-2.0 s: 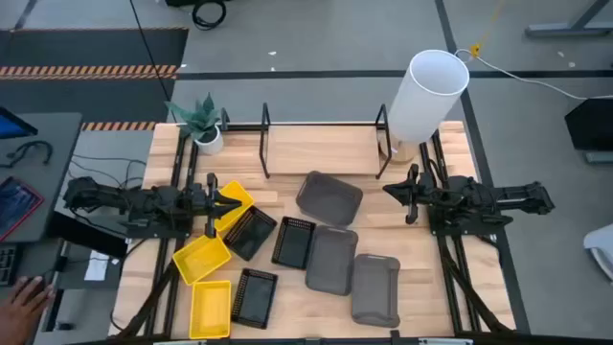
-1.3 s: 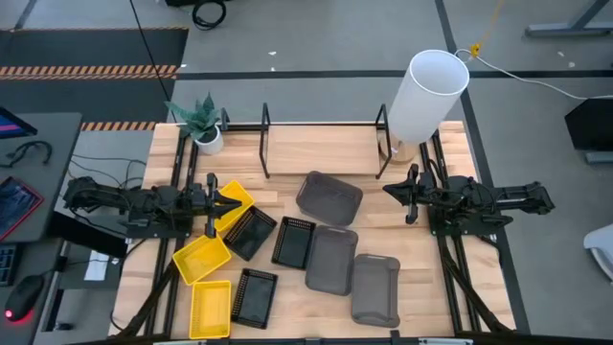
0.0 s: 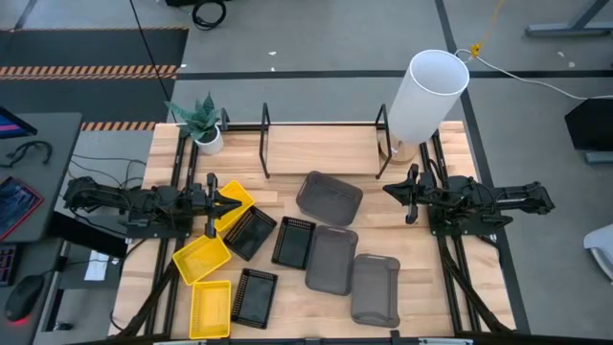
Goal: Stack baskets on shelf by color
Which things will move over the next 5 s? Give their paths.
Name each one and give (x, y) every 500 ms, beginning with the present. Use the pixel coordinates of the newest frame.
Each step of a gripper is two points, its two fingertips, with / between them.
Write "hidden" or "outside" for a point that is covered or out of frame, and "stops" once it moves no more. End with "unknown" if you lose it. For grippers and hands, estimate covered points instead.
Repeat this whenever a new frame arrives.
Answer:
gray translucent basket: (329, 198) (329, 198) (329, 198) (329, 198) (329, 198) (329, 198) (329, 198) (332, 198) (341, 197) (352, 211) (366, 247)
robot's right gripper: (383, 187)/(383, 187) (394, 172)/(394, 171) (381, 181)/(381, 181) (363, 192)/(364, 191) (340, 187)/(342, 181) (332, 180)/(334, 174) (331, 185)/(332, 180) (332, 182)/(332, 182) (330, 169)/(330, 169) (340, 197)/(340, 196) (358, 249)/(358, 249)

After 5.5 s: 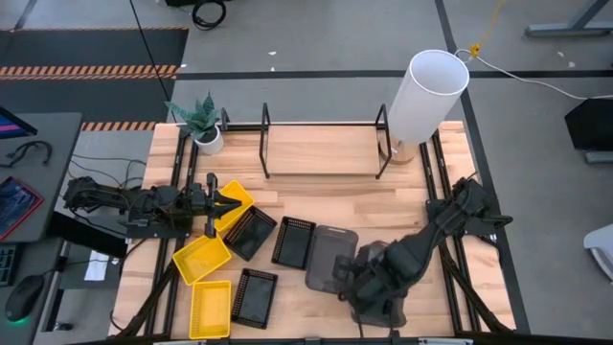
gray translucent basket: (331, 260) (331, 260) (331, 260) (331, 260) (331, 260) (331, 260) (331, 260) (330, 260) (328, 261) (332, 266) (353, 278)
robot's right gripper: (360, 285)/(360, 285) (362, 291)/(362, 291) (363, 295)/(363, 295) (363, 293)/(360, 293) (364, 281)/(357, 279) (330, 263)/(324, 259) (314, 255)/(308, 252) (315, 252)/(311, 250) (314, 250)/(314, 250) (321, 245)/(321, 245) (348, 257)/(348, 257)

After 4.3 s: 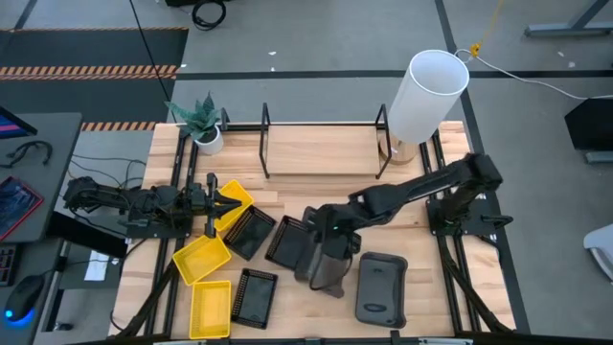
gray translucent basket: (325, 262) (344, 272) (368, 287) (383, 295) (385, 294) (389, 291) stops
robot's right gripper: (315, 244)/(315, 244) (336, 250)/(336, 250) (368, 268)/(368, 268) (375, 275)/(375, 275) (374, 269)/(374, 269) (374, 276)/(374, 276) (368, 279)/(364, 278) (367, 271)/(362, 265) (374, 305)/(373, 297) (379, 338)/(378, 329) (384, 333)/(383, 322)

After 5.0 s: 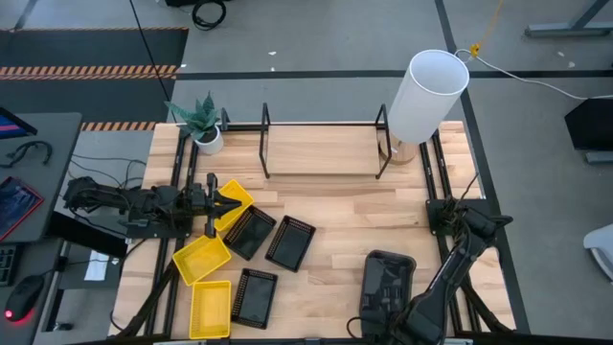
gray translucent basket: (386, 289) (386, 289) (388, 282) (374, 259) (359, 237) (345, 181) (341, 145) (351, 140) (356, 141) (360, 143) (362, 143)
gray translucent basket: (387, 288) (387, 288) (388, 280) (374, 257) (359, 235) (345, 179) (341, 143) (351, 138) (356, 139) (360, 140) (362, 140)
gray translucent basket: (386, 290) (386, 290) (388, 283) (374, 260) (359, 238) (345, 182) (341, 146) (351, 142) (356, 143) (360, 144) (362, 145)
robot's right gripper: (384, 333)/(383, 322) (382, 328)/(383, 312) (385, 317)/(386, 308) (387, 301)/(386, 300) (367, 270)/(367, 269) (350, 215)/(350, 215) (346, 174)/(346, 173) (354, 169)/(354, 169) (360, 172)/(360, 170) (359, 172)/(359, 166) (343, 168)/(344, 159)

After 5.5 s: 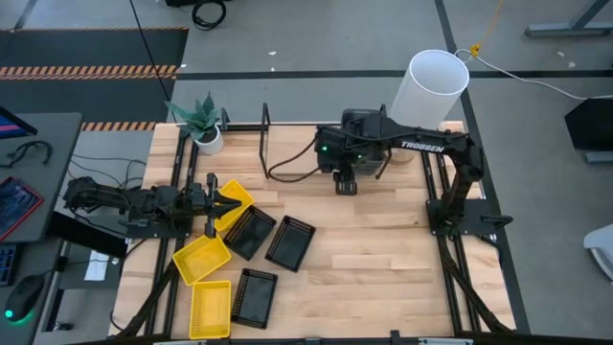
robot's left gripper: (242, 202)/(242, 204) (242, 202)/(242, 204) (242, 202)/(242, 204) (240, 200)/(240, 201) (249, 205)/(249, 205) (257, 211)/(257, 211) (254, 223)/(254, 223) (252, 244)/(251, 247) (245, 242)/(245, 251) (238, 244)/(236, 256) (242, 247)/(240, 258)
robot's right gripper: (334, 180)/(334, 168) (329, 210)/(329, 198) (347, 240)/(346, 227) (356, 251)/(352, 238) (370, 244)/(366, 232) (380, 231)/(378, 225) (383, 217)/(382, 214) stops

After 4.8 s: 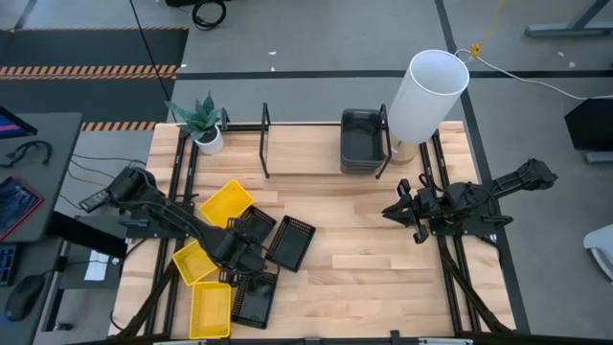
black mesh basket: (250, 233) (250, 233) (241, 227) (250, 225) (262, 229) (274, 235) (286, 240) stops
black mesh basket: (254, 298) (254, 298) (254, 298) (254, 298) (254, 298) (254, 298) (254, 298) (254, 298) (254, 298) (256, 300) (267, 298)
yellow basket: (226, 205) (226, 205) (211, 194) stops
robot's left gripper: (240, 245)/(238, 257) (239, 249)/(238, 257) (237, 250)/(237, 251) (247, 248)/(247, 248) (275, 258)/(275, 258) (283, 260)/(282, 261) (280, 259)/(279, 267) (259, 289)/(258, 299) (257, 269)/(257, 281) (254, 272)/(254, 275) (262, 274)/(262, 274)

